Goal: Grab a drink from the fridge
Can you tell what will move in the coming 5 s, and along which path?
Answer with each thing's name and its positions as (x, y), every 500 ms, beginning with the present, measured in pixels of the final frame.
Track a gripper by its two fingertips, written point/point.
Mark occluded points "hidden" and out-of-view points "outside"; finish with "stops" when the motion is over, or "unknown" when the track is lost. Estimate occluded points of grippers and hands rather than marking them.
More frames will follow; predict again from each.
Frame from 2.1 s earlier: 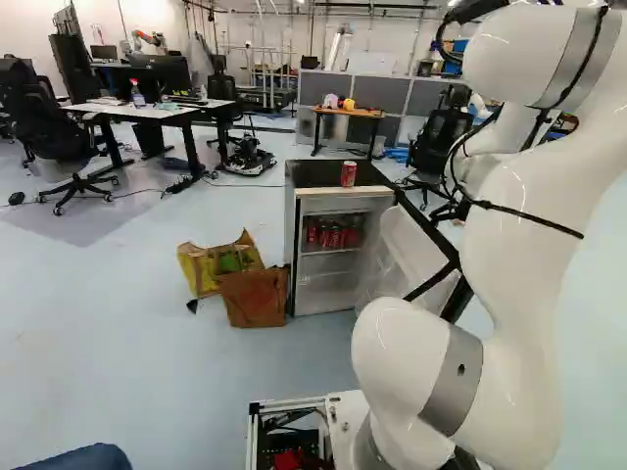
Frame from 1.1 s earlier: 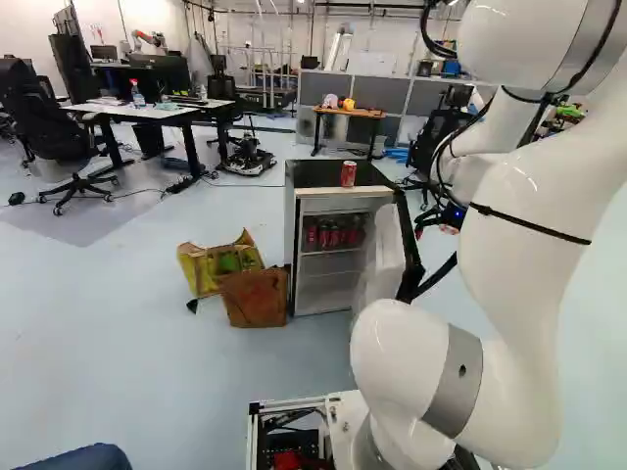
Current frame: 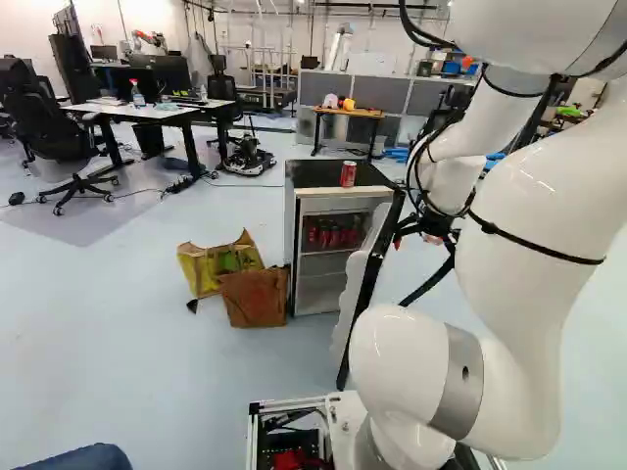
black mini fridge door: (365, 282) (358, 280) (354, 278) (352, 276) (350, 274) (348, 271) (347, 269) (346, 265) (346, 262) (345, 259) (344, 256)
robot's right gripper: (397, 249)/(441, 268) (386, 252)/(431, 268) (374, 255)/(419, 266) (364, 254)/(409, 261) (356, 249)/(399, 254) (351, 243)/(392, 244) (345, 235)/(384, 235) (339, 228)/(376, 226) (334, 222)/(370, 219) (330, 216)/(365, 213) (328, 213)/(362, 210)

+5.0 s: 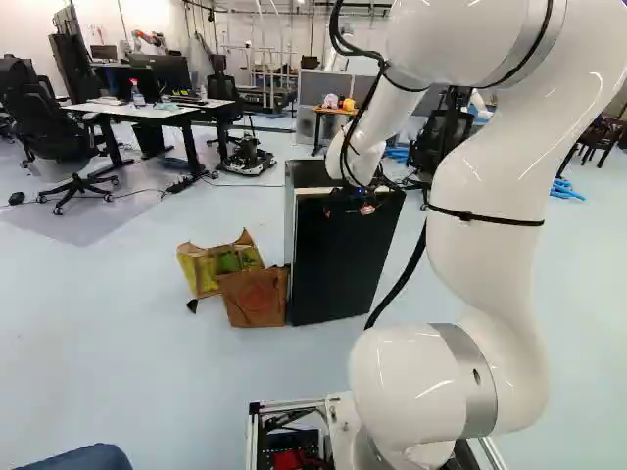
robot's right gripper: (328, 213)/(362, 210) (325, 207)/(359, 204) (327, 210)/(360, 207) (326, 209)/(360, 206) (326, 207)/(359, 205) (328, 213)/(362, 212) (325, 209)/(361, 208) (321, 190)/(356, 191) (319, 178)/(352, 180) (322, 178)/(355, 181) (328, 180)/(360, 184)

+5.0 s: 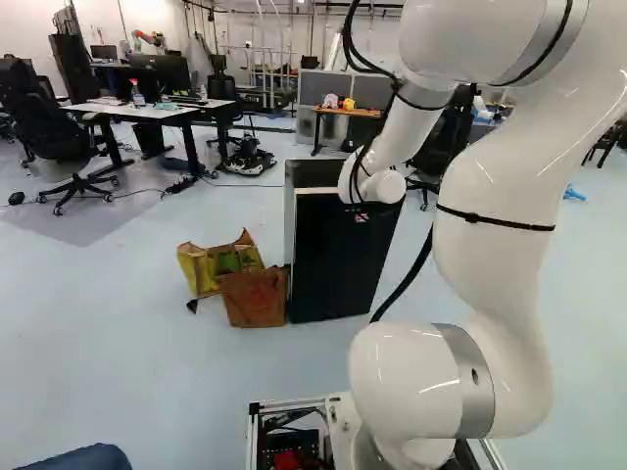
robot's right gripper: (327, 180)/(360, 184) (328, 177)/(360, 181) (329, 175)/(361, 179) (331, 172)/(362, 176) (333, 171)/(363, 175) (332, 170)/(362, 173) (332, 171)/(363, 171) (340, 170)/(352, 170) (340, 166)/(353, 166) (342, 157)/(354, 157) (341, 158)/(353, 158)

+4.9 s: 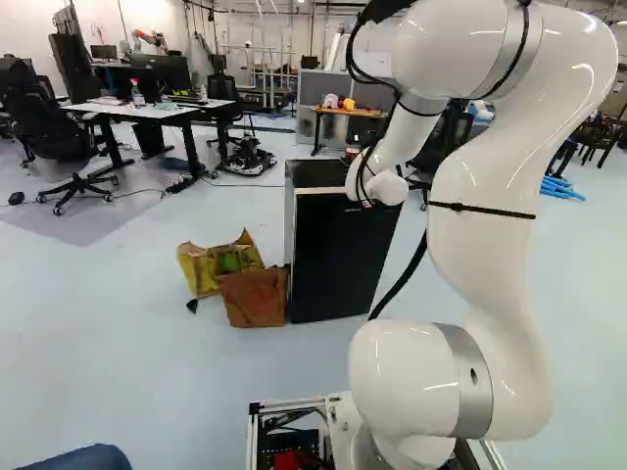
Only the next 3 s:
red soda can: (352, 162) (350, 164) (347, 169) (345, 183) (344, 197) (345, 211) (346, 217)
robot's right gripper: (341, 158)/(354, 158) (339, 160)/(352, 160) (336, 165)/(350, 165) (333, 178)/(348, 178) (332, 193)/(348, 193) (332, 206)/(348, 206) (332, 211)/(349, 211)

